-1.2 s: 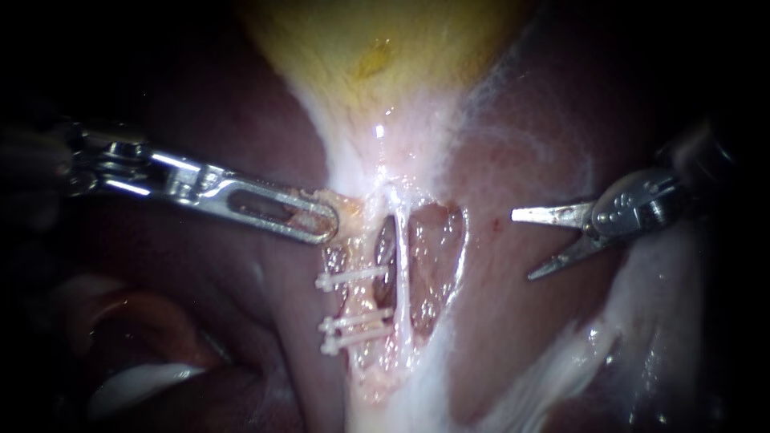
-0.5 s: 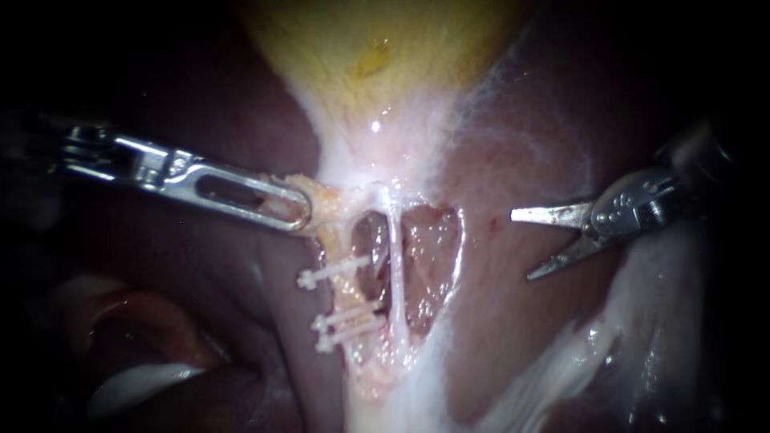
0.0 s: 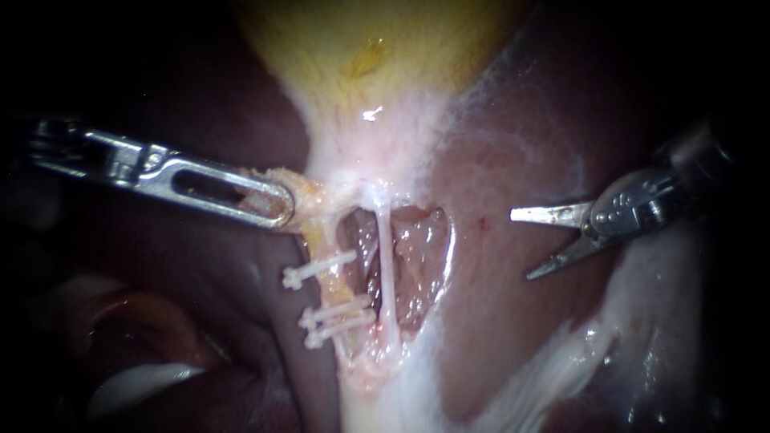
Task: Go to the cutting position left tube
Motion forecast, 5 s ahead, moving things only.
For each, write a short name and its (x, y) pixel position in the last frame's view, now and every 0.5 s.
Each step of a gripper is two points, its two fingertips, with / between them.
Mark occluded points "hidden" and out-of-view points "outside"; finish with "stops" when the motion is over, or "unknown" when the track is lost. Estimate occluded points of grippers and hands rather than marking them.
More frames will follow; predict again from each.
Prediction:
right gripper: (511, 214)/(527, 277) (491, 212)/(499, 278) (462, 221)/(469, 285) (428, 236)/(436, 296) (400, 248)/(406, 305) (376, 259)/(379, 313) (353, 269)/(353, 321) (332, 275)/(321, 324) (310, 283)/(294, 329) (299, 284)/(278, 329) (291, 275)/(268, 318)

